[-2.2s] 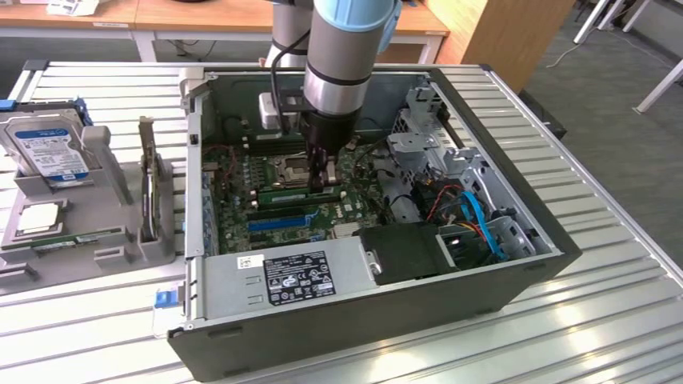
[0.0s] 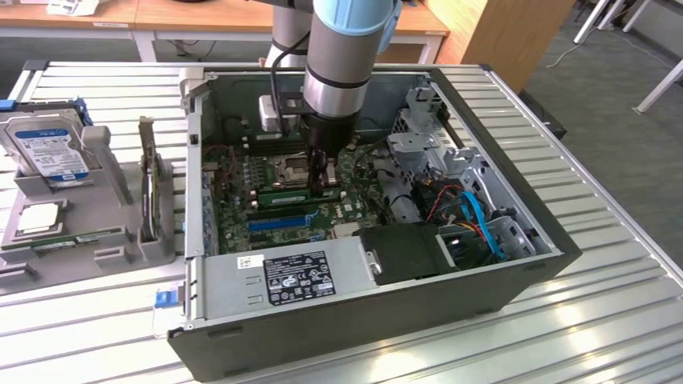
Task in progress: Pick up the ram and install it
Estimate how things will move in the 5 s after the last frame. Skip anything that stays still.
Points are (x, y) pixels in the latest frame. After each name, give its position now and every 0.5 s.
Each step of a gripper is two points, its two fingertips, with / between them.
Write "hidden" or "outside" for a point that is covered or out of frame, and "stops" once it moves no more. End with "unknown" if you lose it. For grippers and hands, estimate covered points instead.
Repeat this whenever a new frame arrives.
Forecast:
gripper: (313, 189)/(314, 196) (313, 189)/(315, 196) (313, 187)/(315, 194) (314, 182)/(316, 189) (315, 175)/(317, 182) (316, 169)/(318, 176) (317, 163)/(319, 171) (318, 158)/(320, 166) (318, 154)/(320, 162) stops

